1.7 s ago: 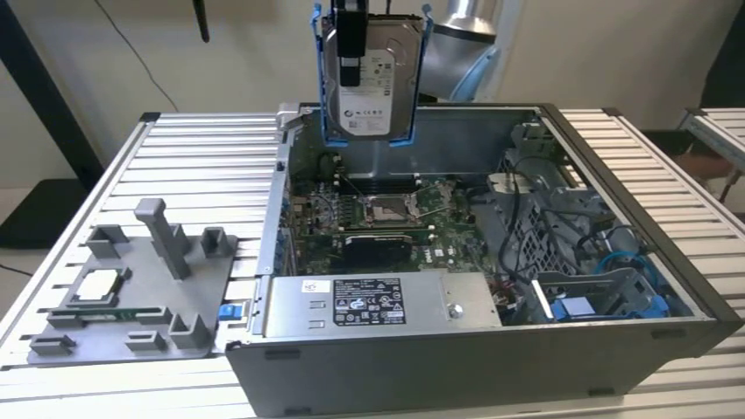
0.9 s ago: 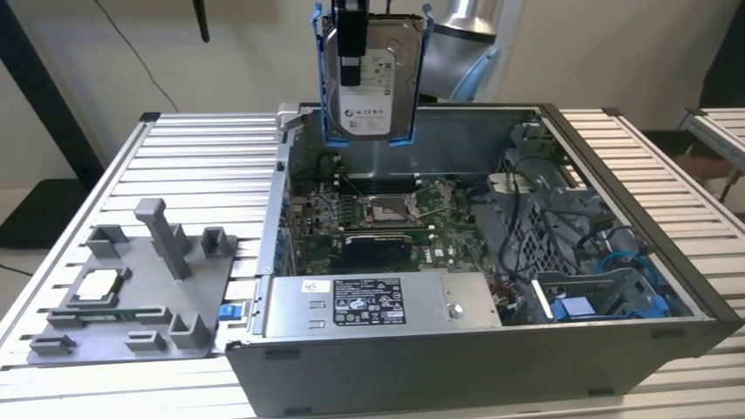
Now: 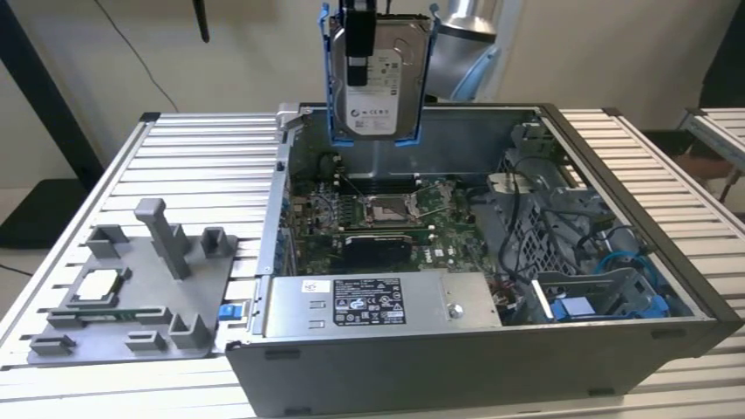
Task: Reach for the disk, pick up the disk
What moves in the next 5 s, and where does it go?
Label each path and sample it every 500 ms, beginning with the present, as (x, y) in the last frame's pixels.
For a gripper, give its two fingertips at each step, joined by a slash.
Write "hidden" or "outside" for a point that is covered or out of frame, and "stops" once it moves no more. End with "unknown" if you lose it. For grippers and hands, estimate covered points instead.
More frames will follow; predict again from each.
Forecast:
hard disk in blue caddy: (377, 79) (383, 80) (389, 80) (392, 82) (396, 84) (398, 86) (401, 88) (403, 90) (405, 95) (407, 102) (410, 110)
gripper: (377, 89)/(377, 89) (383, 89)/(383, 89) (387, 90)/(387, 90) (390, 92)/(390, 92) (393, 93)/(393, 93) (396, 95)/(396, 95) (399, 98)/(399, 98) (401, 101)/(401, 101) (404, 107)/(404, 107) (407, 115)/(407, 115) (411, 123)/(411, 123)

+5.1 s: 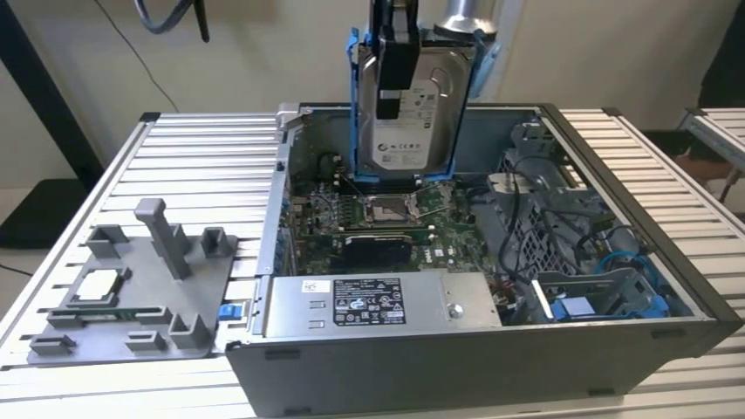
hard disk in blue caddy: (411, 112) (415, 117) (420, 123) (424, 128) (429, 134) (435, 134) (441, 136) (448, 140) (451, 143) (454, 146) (459, 150)
gripper: (412, 125)/(412, 125) (414, 129)/(414, 129) (417, 136)/(417, 136) (422, 145)/(422, 145) (430, 150)/(430, 150) (436, 152)/(436, 152) (441, 149)/(441, 149) (448, 156)/(448, 156) (453, 164)/(453, 164) (453, 164)/(453, 164) (460, 169)/(460, 169)

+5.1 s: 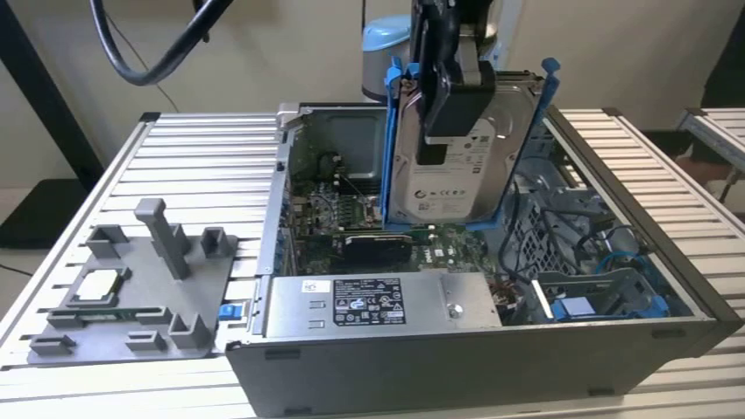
hard disk in blue caddy: (461, 151) (474, 156) (489, 160) (507, 163) (532, 168) (561, 173) (591, 178) (620, 184) (649, 189) (675, 192) (685, 194)
gripper: (462, 171)/(462, 171) (473, 176)/(473, 176) (488, 180)/(488, 180) (504, 183)/(504, 183) (524, 186)/(524, 186) (551, 189)/(551, 189) (577, 194)/(577, 194) (604, 200)/(604, 200) (633, 204)/(633, 204) (658, 206)/(658, 206) (671, 209)/(671, 209)

